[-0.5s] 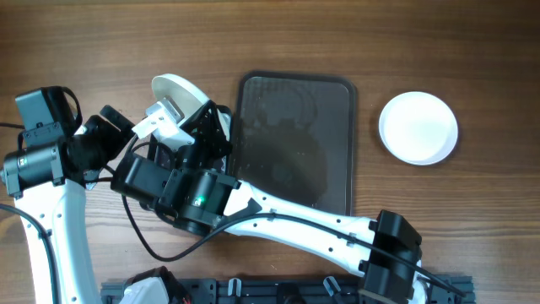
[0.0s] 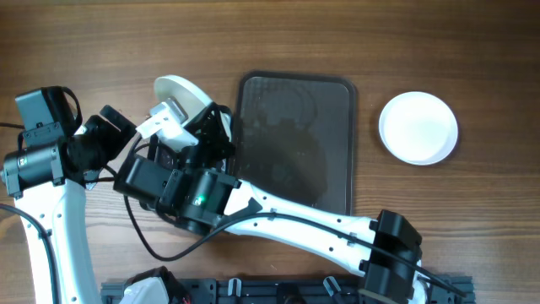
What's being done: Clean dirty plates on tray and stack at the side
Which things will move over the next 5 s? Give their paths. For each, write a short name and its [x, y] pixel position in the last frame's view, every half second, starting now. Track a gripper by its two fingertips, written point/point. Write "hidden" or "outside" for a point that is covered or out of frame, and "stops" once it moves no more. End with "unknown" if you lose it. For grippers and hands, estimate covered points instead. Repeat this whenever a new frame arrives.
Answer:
white plate: [193, 116] [286, 107] [378, 98] [416, 113] [415, 128] stops
robot's right gripper: [215, 104]/[215, 104] [268, 80]/[268, 80] [452, 88]/[452, 89] [454, 145]/[455, 145] [444, 146]/[452, 157] [391, 155]/[395, 155] [383, 128]/[384, 128] [386, 134]/[387, 135] [368, 137]/[370, 137] [355, 187]/[389, 173] [412, 151]/[457, 164]

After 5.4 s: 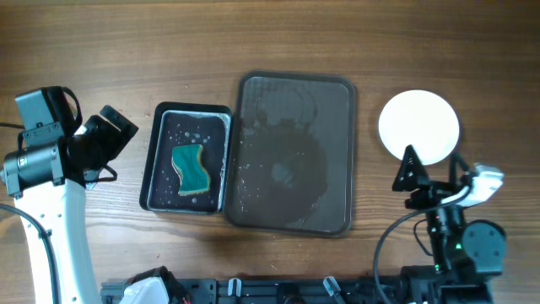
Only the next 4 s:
robot's left gripper: [100, 161]/[129, 125] [100, 161]/[129, 125] [100, 161]/[129, 125] [107, 169]/[137, 133] [132, 139]/[171, 126] [142, 158]/[183, 156] [150, 163]/[188, 159] stops
robot's right gripper: [409, 146]/[452, 153] [393, 152]/[431, 155] stops

